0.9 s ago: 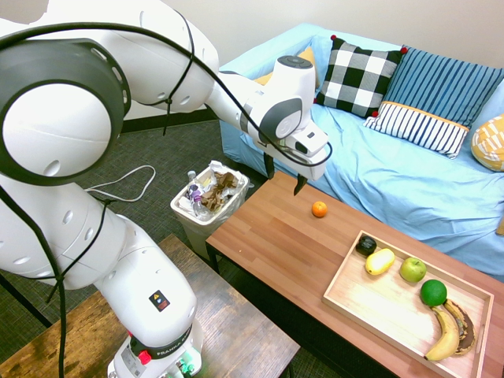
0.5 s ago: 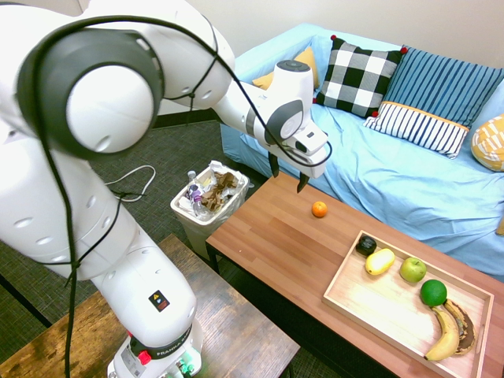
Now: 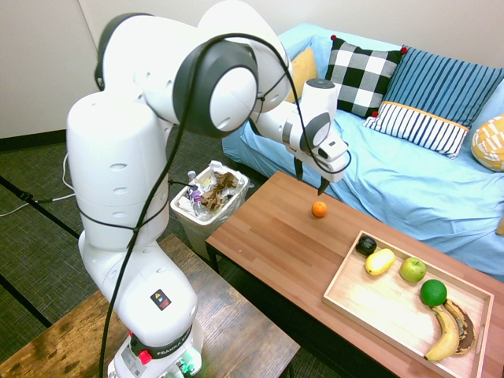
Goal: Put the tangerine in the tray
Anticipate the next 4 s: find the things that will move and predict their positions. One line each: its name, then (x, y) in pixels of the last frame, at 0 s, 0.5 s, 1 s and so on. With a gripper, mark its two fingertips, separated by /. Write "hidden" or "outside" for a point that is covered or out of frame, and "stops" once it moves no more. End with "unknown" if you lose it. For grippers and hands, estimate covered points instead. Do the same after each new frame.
orange tangerine: (319, 209) (319, 209) (319, 209) (319, 209) (323, 211) (357, 222) (391, 233) (390, 284) (380, 295)
gripper: (319, 194)/(302, 180) (328, 200)/(312, 187) (329, 215)/(314, 202) (328, 217)/(314, 204) (326, 217)/(314, 206) (336, 207)/(329, 200) (391, 231)/(382, 222) (394, 293)/(386, 282) (385, 303)/(378, 292)

